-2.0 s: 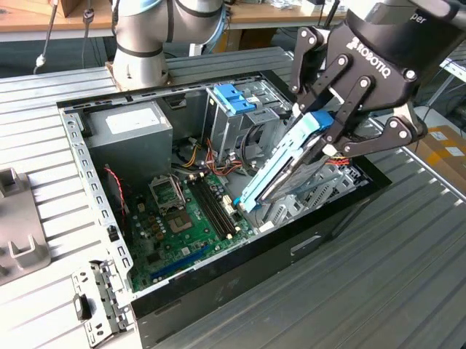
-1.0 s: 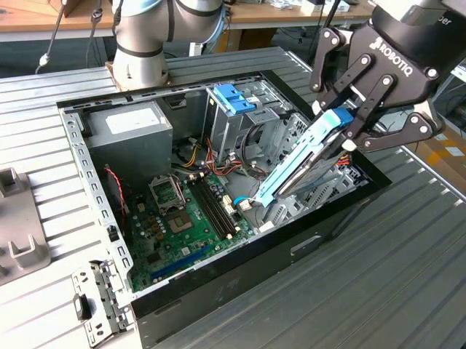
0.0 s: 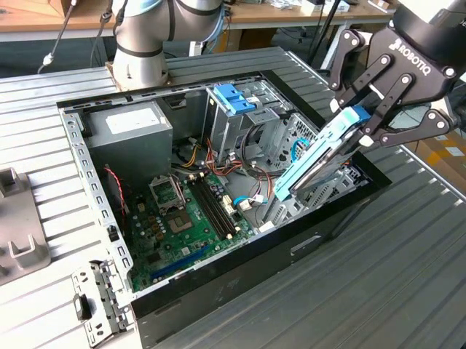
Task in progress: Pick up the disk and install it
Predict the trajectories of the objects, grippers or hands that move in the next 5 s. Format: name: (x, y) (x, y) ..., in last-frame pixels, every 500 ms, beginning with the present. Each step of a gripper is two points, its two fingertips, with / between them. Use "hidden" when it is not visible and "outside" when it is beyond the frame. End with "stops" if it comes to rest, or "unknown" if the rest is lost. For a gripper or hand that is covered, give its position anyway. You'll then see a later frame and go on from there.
hard disk in blue caddy: (328, 151) (334, 151) (337, 151) (340, 150) (341, 149) (338, 146) stops
gripper: (332, 130)/(347, 147) (338, 130)/(353, 147) (341, 130)/(356, 147) (346, 129)/(361, 145) (346, 127)/(360, 143) (343, 124)/(357, 139) (341, 121)/(354, 137) (342, 121)/(356, 137) (343, 122)/(357, 137) (342, 124)/(356, 139) (341, 126)/(355, 140)

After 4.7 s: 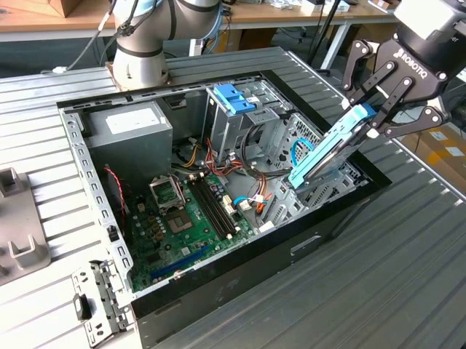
hard disk in blue caddy: (336, 145) (335, 146) (335, 147) (335, 147) (334, 148) (336, 146) (339, 142) (340, 140) stops
gripper: (342, 125)/(355, 140) (341, 126)/(354, 141) (341, 128)/(354, 142) (341, 129)/(354, 143) (342, 128)/(355, 143) (345, 125)/(358, 139) (348, 119)/(362, 134) (350, 116)/(363, 131) stops

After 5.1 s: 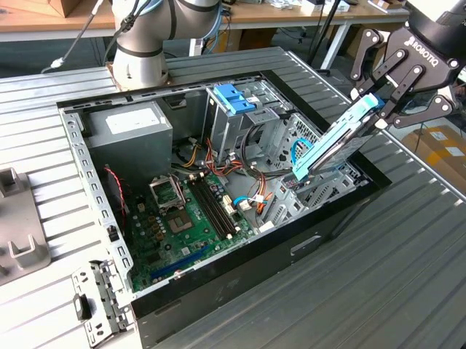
hard disk in blue caddy: (342, 137) (340, 138) (338, 138) (336, 139) (334, 138) (331, 138) (328, 138) (326, 138) (329, 137) (332, 135) (335, 134)
gripper: (352, 115)/(365, 130) (351, 116)/(364, 131) (348, 117)/(361, 132) (346, 116)/(359, 132) (344, 114)/(357, 130) (340, 115)/(354, 131) (337, 115)/(350, 131) (334, 115)/(347, 131) (334, 114)/(347, 130) (338, 113)/(351, 129) (344, 111)/(357, 126)

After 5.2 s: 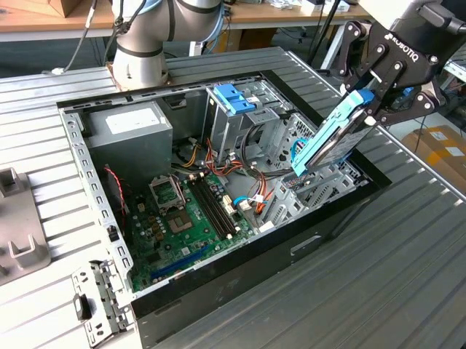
hard disk in blue caddy: (336, 134) (337, 136) (338, 138) (339, 139) (337, 140) (335, 141) (333, 141) (330, 142) (329, 144) stops
gripper: (345, 110)/(358, 126) (345, 110)/(358, 126) (347, 115)/(361, 130) (348, 119)/(362, 134) (346, 120)/(360, 135) (344, 121)/(357, 136) (340, 120)/(354, 135) (338, 120)/(351, 135) (336, 122)/(349, 137) stops

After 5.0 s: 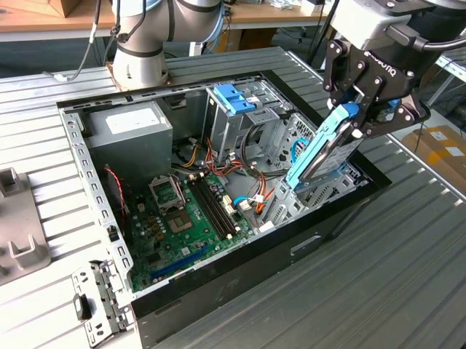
hard disk in blue caddy: (327, 145) (326, 145) (325, 145) (324, 147) (323, 149) (321, 151) (320, 153) (319, 156) (317, 159) (317, 160) (309, 175)
gripper: (334, 124)/(347, 139) (332, 124)/(345, 138) (332, 123)/(345, 138) (331, 125)/(344, 140) (329, 128)/(341, 143) (327, 131)/(340, 145) (325, 134)/(338, 148) (324, 137)/(336, 151) (322, 140)/(334, 154) stops

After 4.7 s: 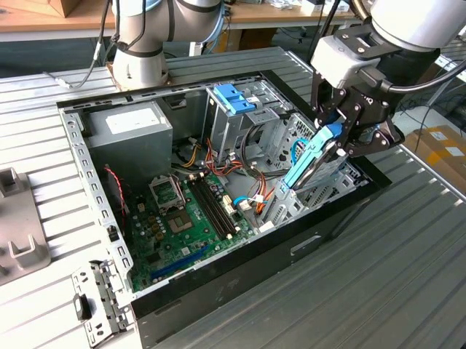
hard disk in blue caddy: (317, 160) (304, 185) (299, 195) stops
gripper: (321, 141)/(333, 156) (319, 138)/(336, 159) (319, 137)/(337, 158) (321, 136)/(336, 155) (328, 143)/(333, 149) (339, 146)/(339, 146) (340, 149)/(341, 149) (344, 146)/(344, 146) (347, 145)/(347, 145) (351, 142)/(351, 142) (358, 140)/(358, 140)

